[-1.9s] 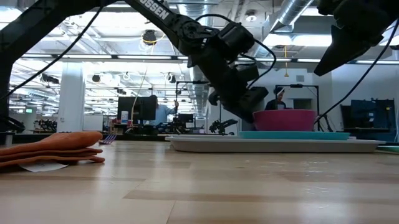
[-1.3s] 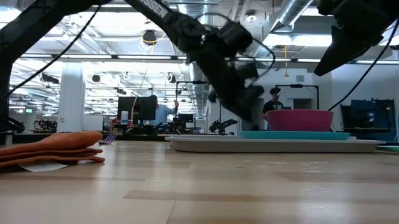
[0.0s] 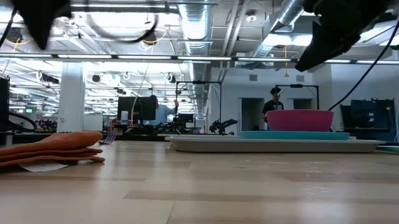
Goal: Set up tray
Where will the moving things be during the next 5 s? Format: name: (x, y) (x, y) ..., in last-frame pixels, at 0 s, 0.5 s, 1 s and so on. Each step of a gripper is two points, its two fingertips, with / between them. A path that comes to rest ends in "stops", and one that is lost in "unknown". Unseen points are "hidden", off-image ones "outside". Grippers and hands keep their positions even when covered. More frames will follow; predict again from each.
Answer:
orange folded napkin: (52, 150) (52, 150) (52, 150) (52, 150) (52, 150) (52, 151) (52, 152) (62, 146) (154, 123) (176, 126) (193, 126)
robot's left gripper: (43, 53)/(39, 48) (14, 75)/(11, 72) (57, 96)/(58, 89) (48, 137)/(47, 130) (55, 140)/(54, 131) (52, 148)/(49, 140) (52, 153)/(48, 144) (78, 114)/(78, 114) (167, 70)/(167, 70) (190, 90)/(190, 90) (202, 106)/(202, 106)
robot's right gripper: (296, 69)/(299, 70) (279, 68)/(282, 69) (275, 75)/(279, 74) (271, 77)/(275, 77) stops

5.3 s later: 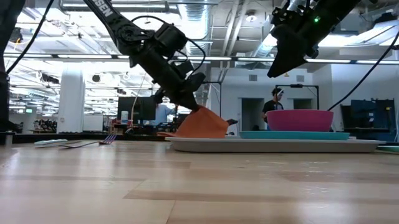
orange folded napkin: (199, 125) (197, 130) (195, 134) (194, 136) (198, 137) (209, 137) (214, 137) stops
robot's left gripper: (197, 108)/(197, 108) (184, 114)/(188, 115) (194, 123)/(194, 123) (189, 126)/(189, 126) (202, 144)/(202, 144) (219, 150)/(219, 150) (223, 144)/(223, 144) (223, 120)/(223, 120) (210, 130)/(210, 130) (200, 137)/(200, 137) (194, 141)/(194, 141)

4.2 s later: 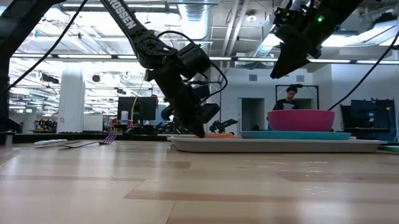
pink bowl: (301, 121) (301, 121) (301, 121) (300, 121) (293, 120) (275, 118) (275, 116) (280, 117) (273, 117) (266, 118) (265, 118)
teal plate: (295, 136) (295, 136) (295, 136) (294, 136) (286, 136) (263, 136) (253, 136) (258, 136) stops
gray tray: (277, 144) (277, 144) (277, 144) (274, 145) (262, 145) (230, 146) (211, 146) stops
orange folded napkin: (214, 137) (214, 137) (214, 137) (211, 137) (200, 137) (178, 137) (166, 136) stops
robot's left gripper: (203, 135)/(203, 135) (196, 140)/(196, 140) (196, 136)/(196, 136) (193, 138)/(193, 138) (163, 156)/(163, 156) (102, 146)/(102, 146) (118, 66)/(118, 66) (123, 47)/(123, 47) (125, 44)/(125, 44) stops
robot's right gripper: (272, 77)/(276, 77) (272, 77)/(276, 77) (272, 77)/(276, 77) (273, 78)/(277, 78) (273, 77)/(277, 78) (276, 86)/(280, 87) (306, 114)/(311, 115) (300, 71)/(303, 77) (335, 117)/(339, 118) (306, 121)/(311, 121) (342, 128)/(346, 127)

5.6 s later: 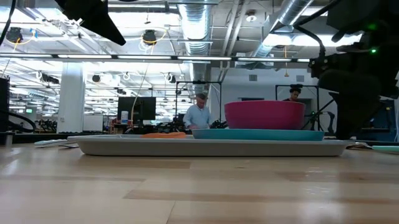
pink bowl: (265, 118) (265, 118) (265, 118) (265, 116) (265, 113) (265, 109) (262, 108) (258, 108) stops
teal plate: (258, 136) (258, 136) (258, 136) (261, 136) (267, 136) (274, 137) (272, 137) (268, 137) stops
gray tray: (211, 146) (211, 146) (211, 146) (210, 147) (206, 151) (203, 154) (200, 154) stops
orange folded napkin: (166, 136) (166, 136) (166, 136) (164, 137) (159, 138) (153, 139) (150, 139) stops
robot's left gripper: (125, 44)/(125, 44) (125, 44)/(125, 44) (124, 45)/(124, 45) (120, 53)/(120, 53) (119, 54)/(119, 54) (119, 54)/(119, 54) (118, 55)/(118, 55) (118, 55)/(118, 55) (119, 53)/(119, 53) stops
robot's right gripper: (340, 138)/(346, 137) (336, 138)/(345, 138) (339, 140)/(349, 139) (355, 155)/(366, 152) (394, 161)/outside outside (391, 147)/outside outside (381, 75)/(391, 74) (362, 100)/(372, 99) (359, 124)/(369, 120)

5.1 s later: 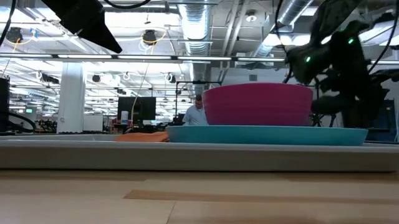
spoon with mint green handle: hidden hidden hidden hidden hidden (358, 131) (316, 68) (259, 31) (203, 14) (152, 42) (125, 68)
robot's left gripper: (121, 52)/(121, 52) (120, 53)/(120, 53) (118, 56)/(118, 56) (116, 59)/(116, 59) (116, 59)/(116, 59) (116, 59)/(116, 59) (116, 59)/(116, 59) (120, 36)/(120, 36) outside outside outside
robot's right gripper: (360, 128)/(371, 123) (354, 146)/(368, 138) (349, 149)/(361, 145) (347, 152)/(359, 150) (344, 150)/(345, 150) (333, 141)/(334, 141) (295, 73)/(296, 73) (261, 13)/(261, 13) outside (143, 27)/(143, 27) (129, 66)/(129, 67)

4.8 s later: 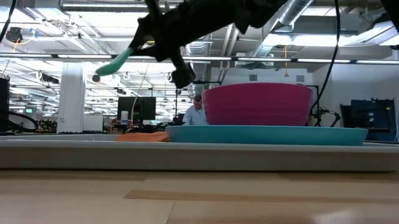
teal plate: (267, 137) (267, 137) (267, 137) (267, 137) (264, 137) (259, 137) stops
spoon with mint green handle: (122, 58) (129, 82) (137, 105) (137, 118) (134, 127) (132, 136) stops
robot's left gripper: outside outside outside outside outside outside outside outside outside (85, 7)/(85, 6) (62, 73)/(63, 72)
robot's right gripper: (134, 52)/(134, 53) (128, 78)/(129, 79) (133, 99)/(133, 100) (144, 110)/(144, 111) (135, 110)/(139, 114) (132, 108)/(136, 113) (148, 11)/(151, 17) outside (269, 21)/(268, 27) (289, 39)/(292, 41) (281, 47)/(287, 52)

